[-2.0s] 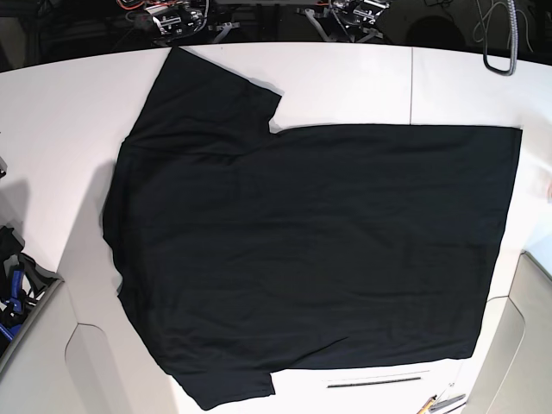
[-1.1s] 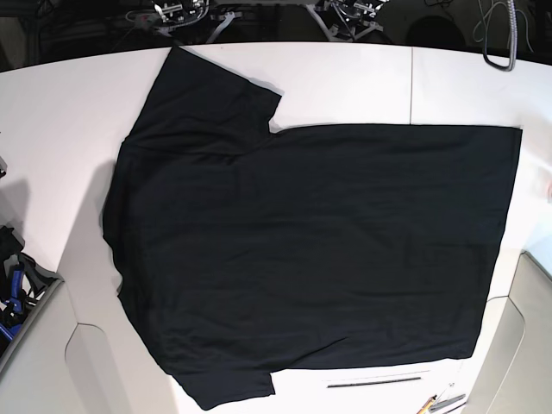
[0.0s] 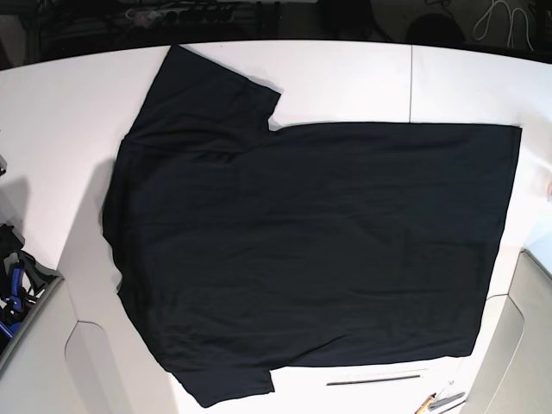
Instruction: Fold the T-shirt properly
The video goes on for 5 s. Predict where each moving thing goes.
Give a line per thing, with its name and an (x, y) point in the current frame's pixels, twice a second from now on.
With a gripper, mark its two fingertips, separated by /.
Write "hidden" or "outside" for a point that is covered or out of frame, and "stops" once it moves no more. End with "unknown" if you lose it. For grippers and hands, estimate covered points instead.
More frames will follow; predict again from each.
black T-shirt: (297, 238) (297, 238) (297, 238) (297, 238) (297, 238) (298, 238) (298, 238) (298, 238) (282, 226) (282, 195) (279, 207)
robot's left gripper: outside (423, 22)/(422, 22) (428, 67)/(412, 58) (427, 76)/(412, 67) (457, 121)/(437, 112) (550, 152)/(539, 158) (537, 141)/(528, 150) (513, 148)/(503, 155) (499, 144)/(498, 144) (506, 96)/(505, 96) (524, 146)/(523, 147)
robot's right gripper: outside (69, 108)/(69, 108) (87, 149)/(74, 141) (134, 162)/(118, 152) (141, 157)/(140, 157) (141, 158)/(140, 157) (141, 158)/(140, 157) (141, 158)/(140, 157) (108, 147)/(107, 146) (96, 91)/(95, 90) (88, 148)/(86, 148)

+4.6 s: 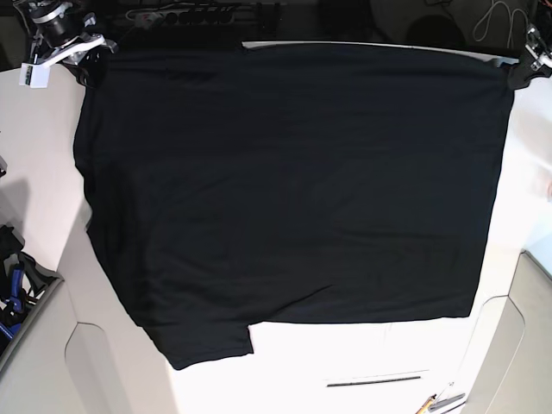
black T-shirt: (283, 188) (278, 211) (278, 221) (279, 230) (279, 237) (277, 236) (277, 235) (278, 237) stops
robot's left gripper: (514, 90)/(514, 90) (527, 161)/(526, 162) (507, 182)/(506, 182) (504, 190)/(503, 190) (509, 190)/(497, 191) (509, 190)/(497, 191) (501, 187)/(490, 188) (497, 185)/(486, 186) (497, 185)/(485, 186) (496, 188)/(485, 189) (501, 208)/(487, 207)
robot's right gripper: (95, 90)/(94, 89) (87, 165)/(86, 165) (119, 208)/(117, 207) (108, 232)/(107, 232) (113, 239)/(95, 233) (108, 201)/(88, 197) (138, 140)/(124, 134) (140, 180)/(140, 180) (184, 285)/(183, 285) (189, 280)/(170, 281) (141, 239)/(140, 239)

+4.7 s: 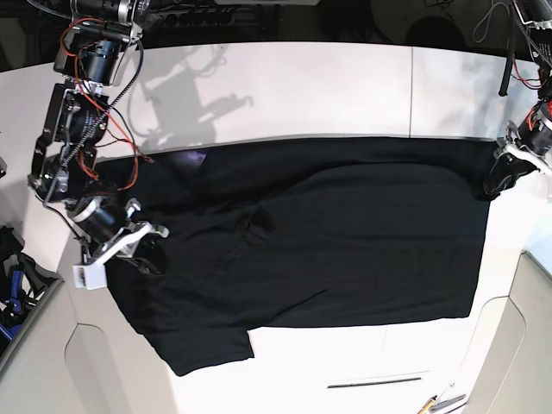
black T-shirt: (280, 241) (280, 241) (280, 241) (281, 241) (282, 242) (287, 242) (288, 242) (287, 233) (278, 197) (274, 177) (274, 166)
robot's left gripper: (495, 192)/(484, 193) (504, 216)/(489, 214) (498, 213)/(481, 211) (476, 197)/(475, 197) (448, 188)/(447, 187) (472, 193)/(471, 193) (467, 190)/(466, 190) (460, 163)/(459, 163) (439, 123)/(438, 123) (466, 101)/(465, 101) (473, 128)/(464, 126)
robot's right gripper: (161, 273)/(161, 273) (142, 233)/(142, 233) (139, 234)/(139, 234) (134, 236)/(134, 236) (134, 232)/(134, 232) (127, 230)/(126, 230) (137, 205)/(137, 205) (130, 188)/(130, 188) (121, 145)/(120, 145) (94, 121)/(93, 121) (90, 178)/(89, 178)

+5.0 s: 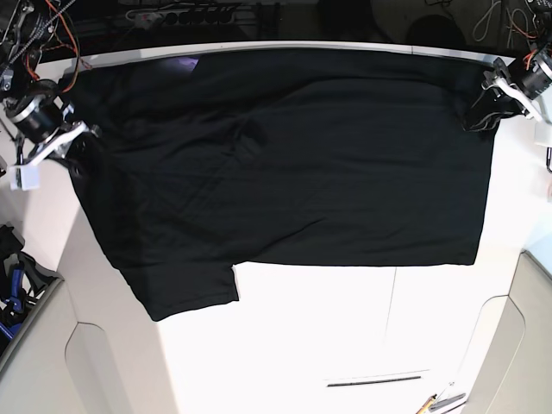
black T-shirt: (274, 166) (274, 166) (274, 166) (274, 166) (274, 166) (274, 166) (276, 166) (283, 166) (282, 145) (278, 128) (278, 126)
robot's left gripper: (473, 128)/(464, 126) (474, 131)/(463, 129) (474, 131)/(463, 129) (492, 187)/(476, 185) (475, 263)/(457, 264) (491, 263)/(473, 272) (468, 262)/(450, 271) (479, 273)/(478, 274) (502, 230)/(501, 231) (498, 181)/(488, 185) (497, 186)/(488, 190)
robot's right gripper: (90, 178)/(89, 178) (82, 254)/(63, 250) (128, 253)/(110, 249) (118, 248)/(117, 248) (118, 250)/(117, 250) (118, 251)/(117, 250) (118, 251)/(117, 250) (113, 259)/(112, 258) (98, 207)/(97, 208) (98, 176)/(83, 177) (93, 243)/(77, 244)

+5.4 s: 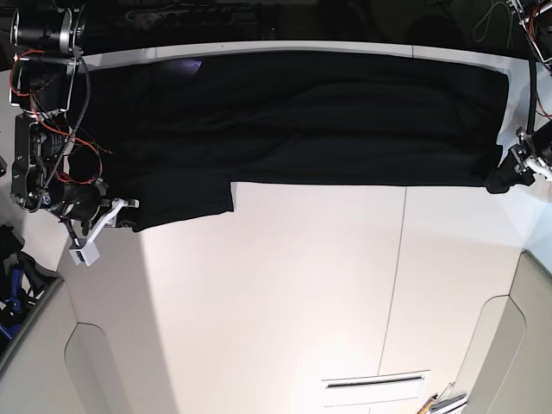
black T-shirt: (278, 126) (281, 123) (284, 120) (285, 119) (285, 119) (281, 118) (262, 118) (243, 119) (224, 119) stops
robot's left gripper: (498, 187)/(489, 191) (498, 186)/(489, 190) (499, 190)/(491, 194) (519, 149)/(510, 155) (491, 140)/(479, 147) (471, 142)/(470, 142) (414, 146)/(412, 145) (302, 140)/(300, 138) (300, 150)/(285, 131) (381, 149)/(360, 135) (338, 135)/(327, 126)
robot's right gripper: (137, 222)/(132, 222) (160, 203)/(159, 204) (217, 102)/(203, 110) (205, 147)/(179, 163) (193, 149)/(166, 161) (187, 153)/(160, 164) (84, 166)/(58, 166) (69, 164)/(43, 163) (71, 165)/(46, 164) stops

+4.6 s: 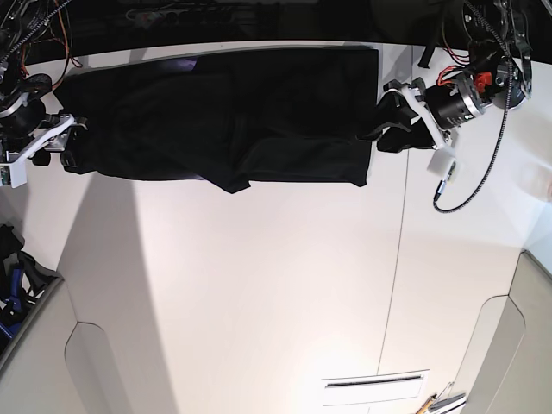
black T-shirt: (224, 119) (224, 119) (224, 119) (224, 119) (224, 119) (224, 118) (224, 118) (225, 118) (217, 123) (220, 128) (271, 123)
robot's left gripper: (376, 147)/(356, 133) (332, 130)/(332, 130) (281, 108)/(280, 107) (270, 106)/(262, 95) (324, 109)/(323, 108) (234, 68)/(233, 67) (236, 84)/(226, 69) (235, 92)/(225, 76) (282, 122)/(270, 108) (379, 117)/(366, 111) (375, 116)/(363, 111)
robot's right gripper: (74, 167)/(49, 166) (74, 167)/(49, 166) (74, 167)/(49, 166) (74, 168)/(49, 167) (74, 169)/(49, 167) (75, 171)/(50, 169) (34, 176)/(8, 170) (88, 145)/(76, 135) (88, 143)/(87, 142) (143, 168)/(142, 168) (306, 136)/(305, 137)

